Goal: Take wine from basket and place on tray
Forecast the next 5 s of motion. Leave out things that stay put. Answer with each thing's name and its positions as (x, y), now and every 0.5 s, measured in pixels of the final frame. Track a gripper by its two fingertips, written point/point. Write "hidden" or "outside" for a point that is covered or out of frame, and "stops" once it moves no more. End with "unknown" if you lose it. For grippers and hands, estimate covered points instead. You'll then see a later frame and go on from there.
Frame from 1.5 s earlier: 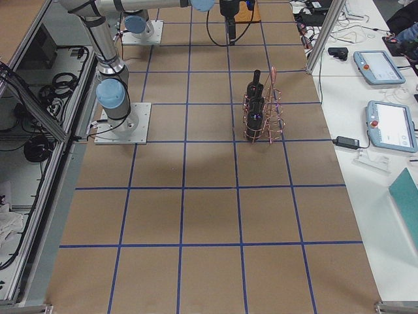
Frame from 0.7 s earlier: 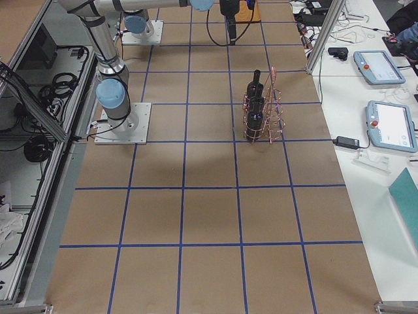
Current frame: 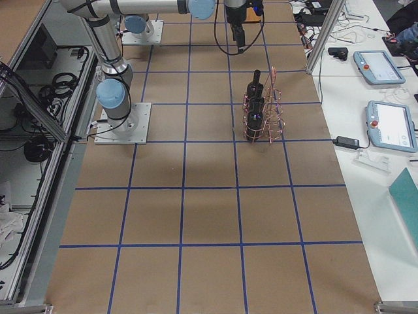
dark wine bottle: (255, 109) (255, 109) (255, 109) (255, 109) (255, 109) (255, 109) (255, 109) (255, 109) (255, 106) (255, 99) (255, 93)
robot's right gripper: (236, 41)/(240, 53) (244, 55)/(249, 68) (253, 71)/(259, 85) (254, 81)/(259, 94) (254, 85)/(258, 97) (255, 88)/(258, 99) (259, 90)/(262, 100) (259, 91)/(262, 99) (260, 92)/(261, 97) (260, 90)/(262, 95) (259, 77)/(260, 82)

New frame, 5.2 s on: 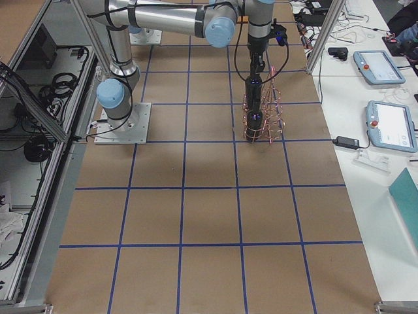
dark wine bottle: (255, 90) (245, 75) (235, 60) (227, 49) (220, 45) (216, 47) (213, 50) stops
robot's left gripper: outside outside outside outside outside outside outside outside outside outside (209, 5)/(209, 14)
robot's right gripper: (255, 71)/(257, 76) (243, 58)/(245, 63) (234, 40)/(235, 45) (229, 29)/(229, 34) (220, 29)/(220, 33) (215, 33)/(214, 37) (214, 34)/(213, 38) (215, 30)/(214, 38) (225, 19)/(224, 30) (242, 29)/(241, 41) (242, 36)/(244, 48)

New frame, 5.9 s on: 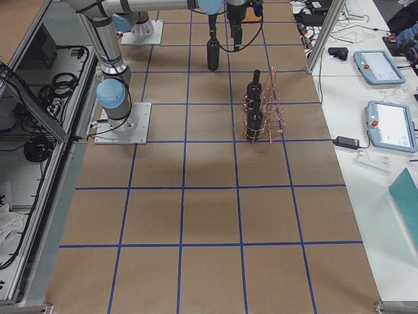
dark wine bottle: (213, 50) (213, 50) (213, 50) (213, 50) (213, 50) (213, 50) (217, 41) (222, 26) (228, 12) hidden hidden
robot's left gripper: (211, 25)/(212, 34) (212, 30)/(212, 38) (215, 30)/(216, 37) (216, 31)/(217, 38) (215, 31)/(215, 38) (214, 33)/(214, 38) (215, 31)/(215, 35) (222, 16)/(221, 20) outside outside outside

